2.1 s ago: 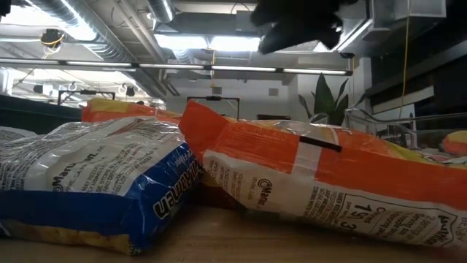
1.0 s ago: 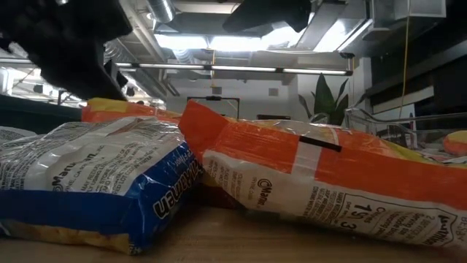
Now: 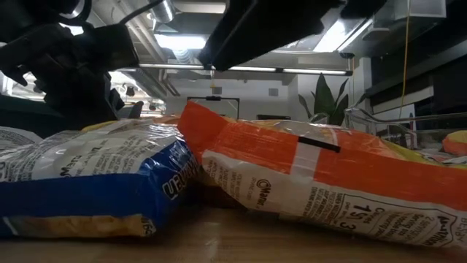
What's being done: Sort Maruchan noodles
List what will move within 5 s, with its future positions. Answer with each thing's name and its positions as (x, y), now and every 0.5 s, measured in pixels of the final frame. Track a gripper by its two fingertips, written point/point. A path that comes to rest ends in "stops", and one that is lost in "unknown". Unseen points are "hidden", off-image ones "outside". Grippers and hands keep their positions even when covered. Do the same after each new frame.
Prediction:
orange ramen packet: (139, 137) (139, 139) (139, 129) (139, 119) (148, 101) (243, 68) (324, 53) (356, 38) (374, 27) (381, 55) (389, 83)
left gripper: (95, 145)/(118, 137) (95, 145)/(118, 137) (91, 140)/(114, 134) (87, 136)/(109, 131) (91, 123)/(113, 119) (105, 80)/(118, 79) (101, 61)/(107, 60) (97, 59)/(103, 58) stops
right gripper: (217, 70)/(200, 61) (222, 117)/(193, 87) (201, 115)/(184, 90) (180, 113)/(175, 94) (169, 97)/(174, 83) (246, 51)/(247, 38) (315, 25)/(315, 12) outside outside outside (390, 75)/(394, 64)

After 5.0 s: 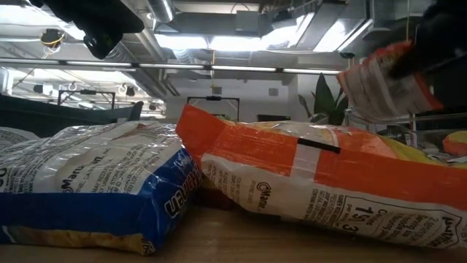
orange ramen packet: (389, 83) (395, 92) (402, 101) (409, 110) (409, 120) (409, 131) (410, 132) (410, 140) stops
left gripper: (98, 58)/(104, 57) (98, 59)/(104, 57) (98, 59)/(104, 57) (98, 59)/(104, 58) (98, 59)/(104, 58) (98, 59)/(104, 58) (98, 60)/(104, 58) (98, 58)/(104, 57) (101, 47)/(107, 46) outside outside
right gripper: (390, 75)/(394, 64) (396, 84)/(400, 73) (403, 92)/(407, 81) (409, 101)/(413, 89) (409, 112)/(414, 101) (406, 113)/(403, 101) (431, 106)/(396, 79) (441, 135)/(417, 126) outside outside (256, 50)/(258, 36)

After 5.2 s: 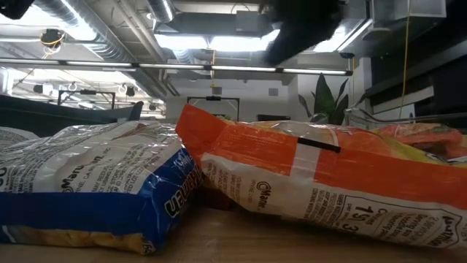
orange ramen packet: (334, 178) (334, 178) (334, 178) (337, 176) (340, 174) stops
red roast beef ramen packet: (423, 168) (423, 168) (427, 164) (417, 153) (407, 142) (403, 137) (408, 143) (413, 148) (416, 151) stops

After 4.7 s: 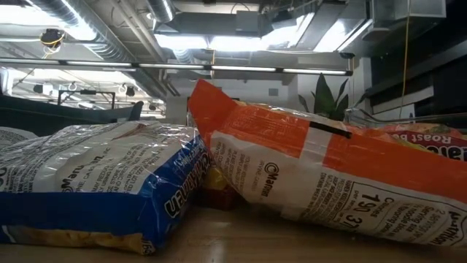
orange ramen packet: (343, 172) (343, 172) (343, 172) (342, 171) (338, 170) (338, 170) (337, 170) (335, 170) (330, 173) (323, 177) (321, 178)
red roast beef ramen packet: (416, 151) (416, 151) (416, 151) (417, 151) (420, 150) (419, 150) (415, 148) (410, 140) (345, 99) (239, 34) (159, 7)
left gripper: outside outside outside (303, 149)/(333, 138) (296, 161)/(321, 152) (296, 161)/(321, 152) (291, 159)/(316, 150) (271, 148)/(293, 141) outside outside outside
right gripper: outside outside outside outside outside (413, 127)/(407, 117) (378, 134)/(371, 126) (373, 139)/(367, 127) (326, 104)/(321, 86) (249, 45)/(245, 20) (180, 19)/(177, 1)

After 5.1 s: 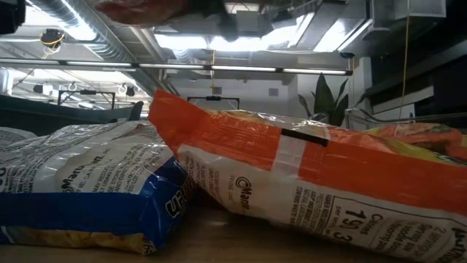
orange ramen packet: (321, 178) (321, 178) (321, 178) (321, 178) (321, 178) (321, 178) (321, 178) (321, 178) (320, 180) (318, 184) (317, 163)
red roast beef ramen packet: (150, 4) (76, 19) (65, 46) (57, 73) hidden hidden hidden hidden hidden hidden hidden
right gripper: (171, 16)/(168, 0) (103, 33)/(89, 5) (88, 55)/(72, 32) (77, 77)/(59, 61) (88, 76)/(58, 46) (142, 35)/(147, 6) outside outside outside (390, 259)/(355, 175) (375, 199)/(353, 136)

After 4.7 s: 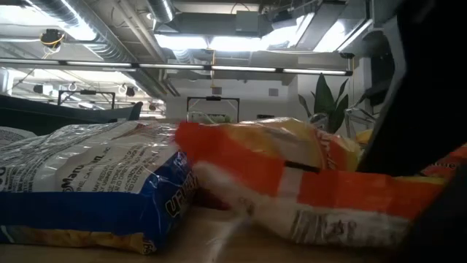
orange ramen packet: (317, 186) (317, 143) (314, 83) (305, 38) (365, 51) (424, 65) (461, 69) (463, 59) (465, 51) (464, 66) (458, 72)
right gripper: (390, 259)/(355, 175) (362, 147)/(352, 102) (334, 26)/(340, 9) outside outside outside outside outside outside outside outside

